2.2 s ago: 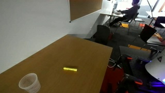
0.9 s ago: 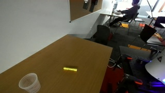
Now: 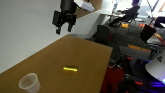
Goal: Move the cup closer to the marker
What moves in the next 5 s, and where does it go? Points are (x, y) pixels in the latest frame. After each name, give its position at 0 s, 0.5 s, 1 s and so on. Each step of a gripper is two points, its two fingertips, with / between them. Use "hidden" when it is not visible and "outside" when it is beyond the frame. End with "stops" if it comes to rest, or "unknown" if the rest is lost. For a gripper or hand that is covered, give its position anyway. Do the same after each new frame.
gripper: (68, 31)/(58, 33) (63, 41)/(52, 46) (61, 50)/(50, 57) (60, 50)/(49, 58) (58, 55)/(48, 64) (50, 61)/(39, 72) (46, 63)/(34, 73) (46, 66)/(33, 77) (47, 67)/(34, 77) stops

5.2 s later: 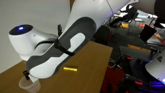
clear plastic cup: (30, 83) (30, 83) (30, 83) (28, 85) (29, 85) (29, 80) (35, 74) (43, 75) (52, 72) (60, 72) (68, 71)
gripper: (47, 69)/(35, 78) (45, 71)/(31, 80) (40, 75)/(31, 81) (36, 78)/(35, 79) (36, 79)/(35, 79) (35, 73)/(35, 74) (41, 67)/(40, 67) (49, 68)/(48, 69) (58, 65)/(57, 66) (72, 63)/(72, 64) (77, 65)/(76, 65)

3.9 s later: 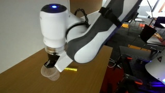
clear plastic cup: (51, 72) (59, 72) (67, 71) (75, 71) (75, 71) (73, 74) (72, 75) (71, 76) stops
gripper: (56, 66)/(55, 66) (71, 63)/(70, 64) (77, 65)/(76, 65) (78, 66)/(78, 66) (78, 66)/(78, 67) (77, 67)/(76, 68) (77, 65)/(71, 70) (75, 60)/(67, 68) (75, 50)/(67, 58) (78, 46)/(70, 53) (83, 41)/(78, 50)

